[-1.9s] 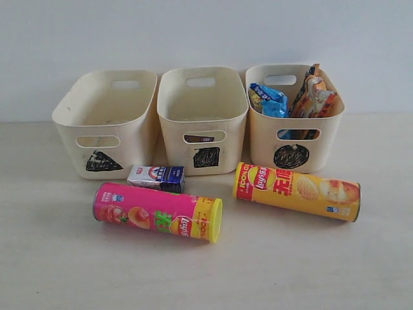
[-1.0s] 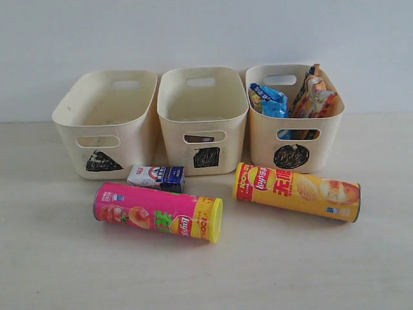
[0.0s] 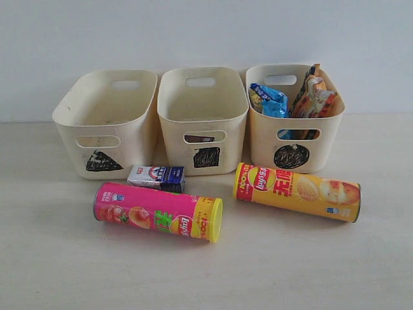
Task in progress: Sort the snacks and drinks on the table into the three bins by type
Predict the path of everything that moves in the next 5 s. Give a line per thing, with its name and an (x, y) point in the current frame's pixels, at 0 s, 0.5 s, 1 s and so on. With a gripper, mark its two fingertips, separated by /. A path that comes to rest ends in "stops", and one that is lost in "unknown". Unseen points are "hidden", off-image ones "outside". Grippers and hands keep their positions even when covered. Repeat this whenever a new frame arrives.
pink chips can: (158, 212) (158, 212) (158, 212) (158, 213) (158, 214) (156, 208) (144, 179) (133, 149) (100, 86) (56, 10) (74, 41)
robot's left gripper: outside (41, 182)/(41, 186) (89, 165)/(85, 208) (164, 163)/(155, 219) (183, 190)/(173, 241) (189, 205)/(178, 254) (184, 204)/(181, 241) (168, 150)/(187, 184) (100, 46)/(139, 60) outside (50, 11)/(82, 5)

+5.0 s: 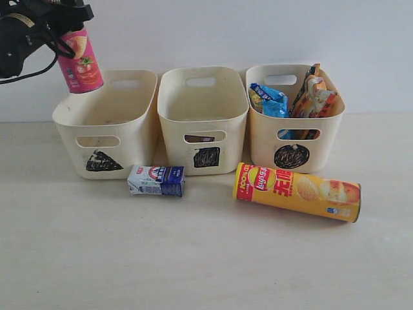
pink chips can: (74, 41) (82, 61) (101, 100) (115, 119) (117, 121) (117, 121) (117, 121) (117, 121) (117, 121) hidden (117, 121)
robot's left gripper: (50, 11)/(82, 5) (67, 38)/(97, 34) (59, 28)/(98, 24) outside outside outside (216, 85)/(216, 88) (236, 151)/(236, 159) (273, 129)/(278, 192) (301, 149)/(303, 207) (313, 161)/(315, 212)

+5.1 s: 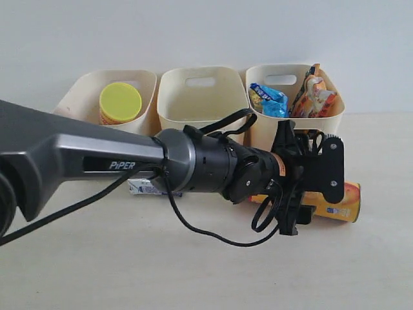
pink chips can: (117, 121) (117, 121) (117, 121) (117, 121) (117, 121) (117, 121) (117, 121) (118, 121) (120, 119) (120, 114) (120, 113)
yellow chips can: (297, 192) (300, 189) (310, 180) (317, 163) (288, 90) (125, 6) (43, 2) (76, 21) (92, 62) (102, 122) (105, 138)
robot's left gripper: (310, 159)/(312, 208) (306, 172)/(308, 218) (297, 161)/(300, 198) (339, 142)/(347, 190) (296, 57)/(336, 100) outside outside (59, 0)/outside (76, 46)/(110, 45) (70, 7)/(91, 8) outside

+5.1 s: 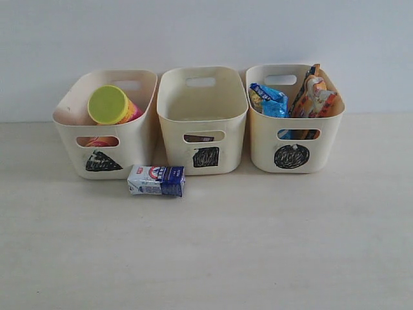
blue and white milk carton: (156, 181) (156, 181) (156, 181) (156, 181) (156, 181) (156, 181) (156, 181) (156, 181) (156, 181) (148, 182) (142, 192)
robot's left gripper: outside outside (7, 98)/(9, 100) (54, 172)/(53, 177) (105, 143)/(105, 204) (155, 153)/(149, 208) (176, 176)/(167, 220) (173, 162)/(169, 203) (161, 162)/(159, 200) (163, 172)/(161, 198) (147, 186)/(150, 212)

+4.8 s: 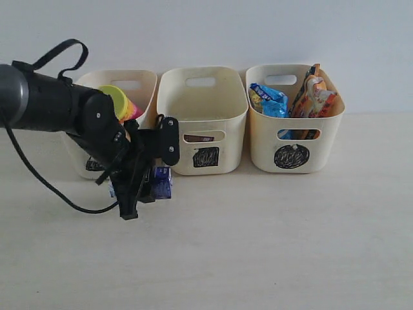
blue and white milk carton: (141, 183) (148, 174) (165, 50) (177, 54) (193, 74) (201, 120) (212, 141) stops
robot's left gripper: (151, 173)/(151, 199) (161, 177)/(169, 201) (156, 38)/(184, 44) (170, 41)/(196, 44) (183, 60)/(207, 63) (181, 59)/(218, 65) (201, 22)/(204, 22) outside outside outside outside

